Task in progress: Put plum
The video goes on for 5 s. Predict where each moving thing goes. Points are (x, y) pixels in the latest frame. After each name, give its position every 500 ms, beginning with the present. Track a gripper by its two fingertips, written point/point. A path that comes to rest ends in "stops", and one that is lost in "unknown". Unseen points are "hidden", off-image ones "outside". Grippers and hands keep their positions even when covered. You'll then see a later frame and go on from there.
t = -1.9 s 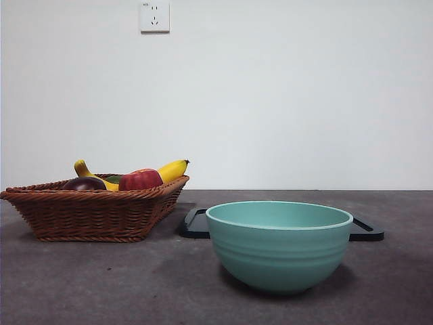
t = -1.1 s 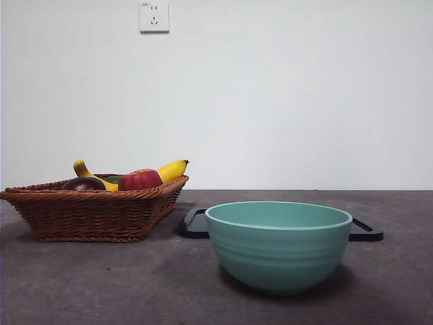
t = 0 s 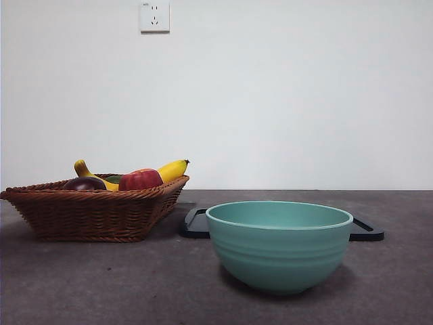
dark purple plum: (84, 196) (84, 196) (84, 196) (84, 196) (83, 196) (175, 126) (258, 133) (269, 210) (275, 232) stops
left gripper: outside outside (48, 101)/(97, 85) (65, 184)/(111, 180) (66, 202)/(104, 200) (160, 139)/(202, 126) (244, 145)/(289, 139) (258, 216)/(299, 221) (258, 229)/(303, 241) (207, 85)/(252, 71) (111, 62)/(149, 11)

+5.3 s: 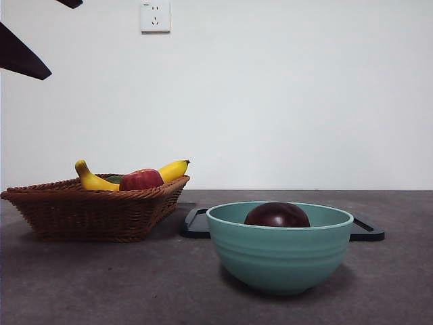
dark purple plum: (276, 232) (276, 232) (276, 232) (277, 232) (269, 193) (268, 165) (273, 173) (268, 196) stops
teal ribbed bowl: (279, 246) (279, 246) (279, 246) (280, 246) (270, 206) (267, 175) (271, 179) (266, 203) stops
right gripper: outside (432, 47)/(432, 78) (332, 167)/(375, 189) (315, 218)/(339, 225) (307, 191)/(316, 192) (301, 163)/(308, 165) (300, 169)/(306, 171) (294, 188)/(303, 190) (299, 126)/(324, 133) outside outside

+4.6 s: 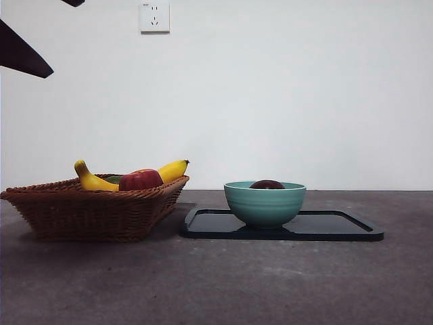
dark purple plum: (267, 196) (267, 196) (267, 196) (267, 196) (267, 196) (267, 196) (267, 196) (267, 196) (267, 196) (264, 194) (244, 122)
left gripper: (50, 74)/(81, 3) (50, 74)/(81, 3) (50, 74)/(81, 3) (71, 61)/(102, 1) (146, 68)/(181, 26) (219, 108)/(258, 83) (243, 162)/(283, 151) (247, 188)/(287, 184) (250, 197)/(288, 193) (250, 194)/(283, 193) (231, 123)/(262, 119)
right gripper: outside (403, 0)/(425, 18) (403, 0)/(425, 19) (404, 0)/(426, 21) (405, 0)/(428, 22) (407, 1)/(430, 24) stops

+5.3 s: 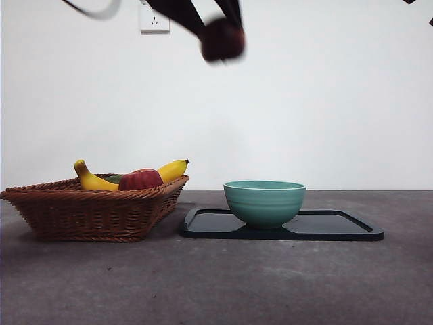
dark purple plum: (222, 40) hidden (91, 104) (85, 186) (89, 194) stops
left gripper: (210, 42)/(240, 34) outside (76, 101)/(111, 100) (72, 185)/(104, 182) (76, 175)/(113, 170) (67, 92)/(106, 69) (39, 51)/(70, 0) stops
right gripper: (407, 2)/(431, 24) (407, 2)/(431, 24) (406, 1)/(430, 24) (405, 0)/(428, 23) (405, 0)/(428, 23) (405, 0)/(428, 23) (404, 0)/(429, 24) (380, 24)/(411, 46) (316, 101)/(351, 114) (290, 158)/(316, 165) (286, 185)/(302, 188)

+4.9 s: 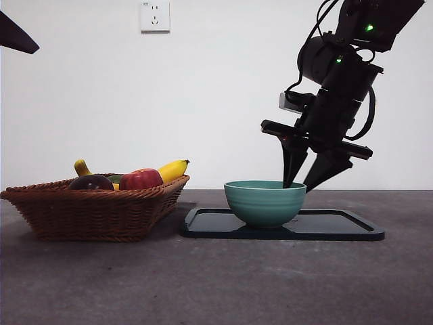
teal ribbed bowl: (265, 204) (264, 165) (274, 90) (282, 119) (278, 215) (268, 244) stops
left gripper: (37, 51)/(68, 0) (36, 51)/(67, 0) (32, 54)/(63, 0) (30, 55)/(62, 0) (30, 55)/(62, 0) (30, 55)/(62, 0) (30, 55)/(62, 0) (31, 54)/(61, 1) (37, 40)/(53, 9) (42, 30)/(48, 20) (42, 27)/(47, 20)
right gripper: (286, 189)/(302, 193) (293, 154)/(301, 156) (311, 78)/(317, 80) (322, 99)/(331, 102) (318, 191)/(327, 193) (307, 218)/(317, 219) (291, 108)/(325, 121) (373, 34)/(405, 69) (381, 41)/(399, 61) (386, 48)/(395, 56) (387, 49)/(394, 56)

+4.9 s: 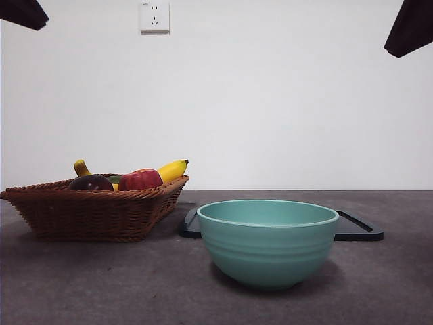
right gripper: (387, 49)/(394, 56) (387, 49)/(394, 56) (387, 49)/(394, 56) (387, 49)/(394, 56) (387, 49)/(394, 56) (387, 49)/(394, 56) (387, 49)/(394, 56) (396, 25)/(403, 32) outside outside outside

